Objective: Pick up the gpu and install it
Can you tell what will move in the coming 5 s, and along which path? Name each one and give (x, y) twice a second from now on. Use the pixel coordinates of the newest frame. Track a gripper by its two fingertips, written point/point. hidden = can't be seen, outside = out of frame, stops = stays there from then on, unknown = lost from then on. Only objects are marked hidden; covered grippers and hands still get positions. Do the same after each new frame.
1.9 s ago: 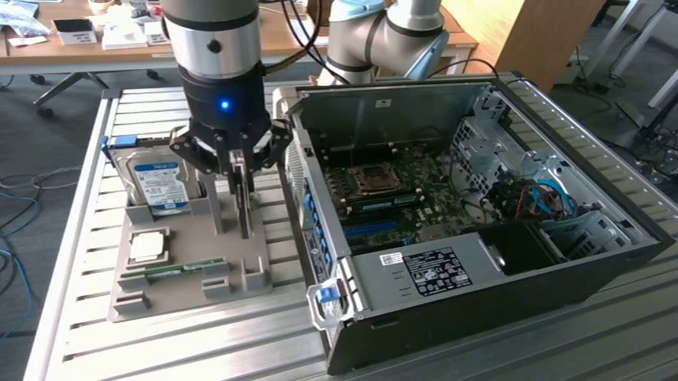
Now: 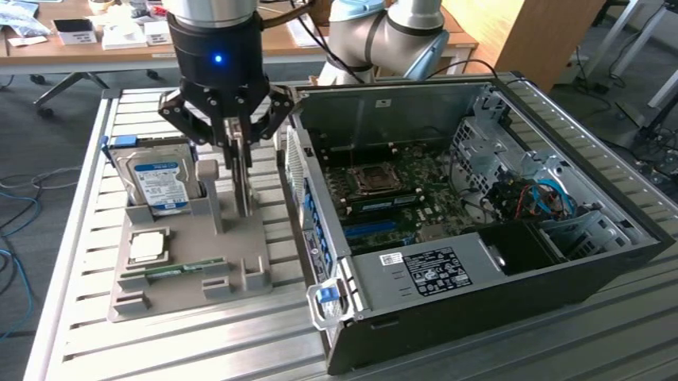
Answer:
graphics card: (239, 166) (238, 159) (237, 153) (236, 149) (236, 149) (236, 146) (235, 140) (234, 134) (233, 128) (232, 123) (232, 120)
gripper: (247, 165)/(232, 166) (246, 159)/(231, 160) (245, 152)/(230, 153) (245, 150)/(230, 151) (245, 150)/(230, 151) (244, 147)/(229, 148) (244, 141)/(228, 143) (243, 136)/(227, 137) (242, 132)/(227, 133) (242, 127)/(226, 128) (241, 123)/(225, 124)

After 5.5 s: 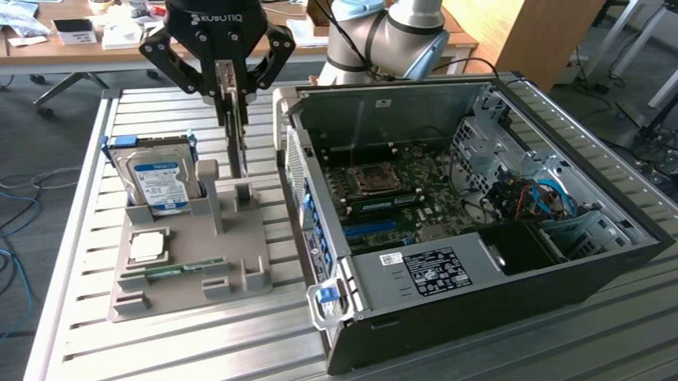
graphics card: (232, 117) (233, 117) (236, 117) (240, 116) (247, 116) (253, 116) (260, 115) (268, 115) (276, 115) (283, 114) (294, 113)
gripper: (241, 122)/(225, 123) (242, 122)/(226, 123) (246, 121)/(230, 123) (250, 121)/(234, 122) (254, 120)/(238, 121) (259, 119)/(244, 121) (266, 119)/(250, 120) (272, 118)/(257, 119) (279, 117)/(264, 118) (288, 116)/(272, 117) (297, 115)/(282, 116)

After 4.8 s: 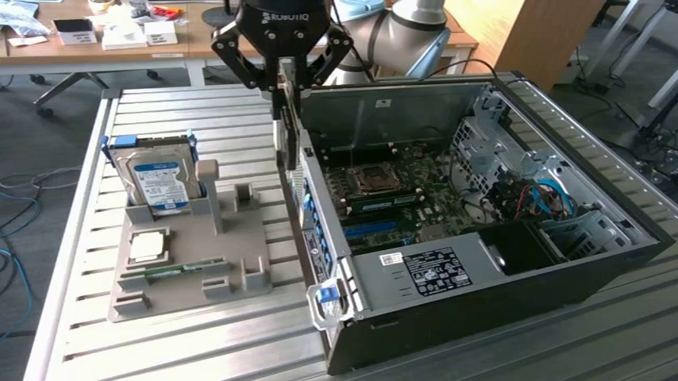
graphics card: (288, 114) (300, 113) (309, 113) (319, 112) (327, 112) (334, 112) (341, 111) (348, 111) (354, 111) (360, 110) (366, 109)
gripper: (294, 115)/(278, 116) (303, 114)/(288, 115) (313, 113)/(299, 114) (322, 112)/(308, 113) (331, 111)/(317, 112) (339, 110)/(325, 111) (345, 109)/(331, 111) (351, 109)/(337, 110) (357, 108)/(343, 109) (362, 107)/(349, 109) (368, 107)/(355, 108)

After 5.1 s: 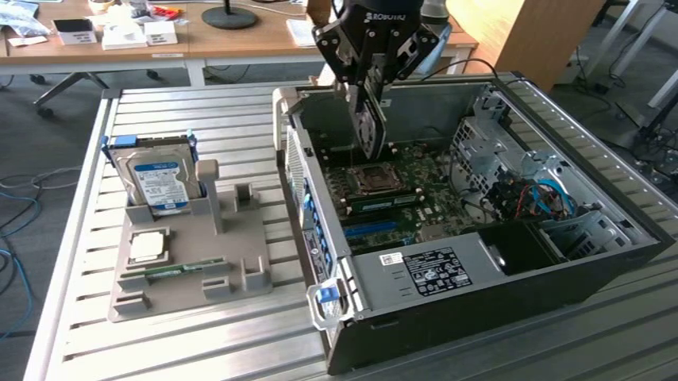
graphics card: (368, 109) (373, 108) (379, 108) (384, 108) (391, 107) (396, 106) (402, 106) (407, 106) (413, 105) (418, 105) (422, 104)
gripper: (369, 107)/(356, 108) (375, 106)/(362, 107) (381, 105)/(367, 106) (386, 105)/(373, 106) (392, 104)/(379, 105) (398, 103)/(385, 104) (404, 103)/(391, 103) (409, 102)/(396, 103) (415, 101)/(402, 102) (420, 101)/(408, 102) (425, 100)/(413, 101)

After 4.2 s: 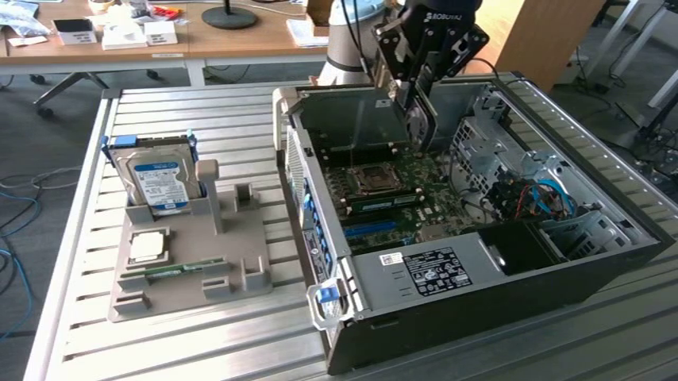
graphics card: (415, 105) (419, 104) (424, 104) (428, 104) (432, 103) (436, 103) (441, 102) (446, 101) (452, 101) (458, 100) (465, 99)
gripper: (417, 101)/(405, 102) (422, 100)/(410, 101) (427, 100)/(415, 101) (432, 99)/(420, 100) (436, 99)/(424, 99) (441, 98)/(429, 99) (445, 98)/(433, 99) (451, 97)/(439, 98) (458, 96)/(446, 97) (464, 96)/(453, 97) (471, 95)/(460, 96)

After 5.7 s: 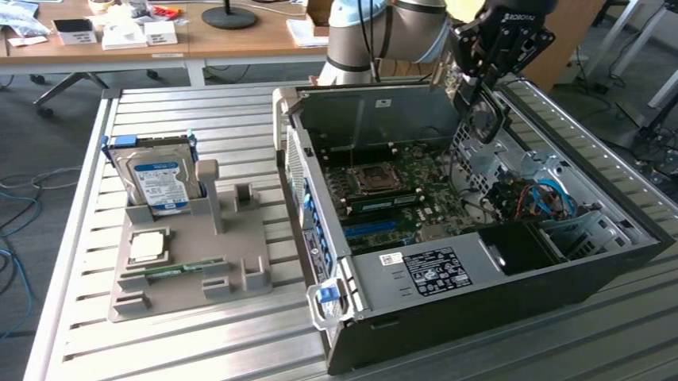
graphics card: (474, 98) (480, 98) (485, 97) (488, 97) stops
gripper: (481, 94)/(470, 95) (488, 93)/(477, 94) (494, 93)/(483, 93) (498, 92)/(487, 93) stops

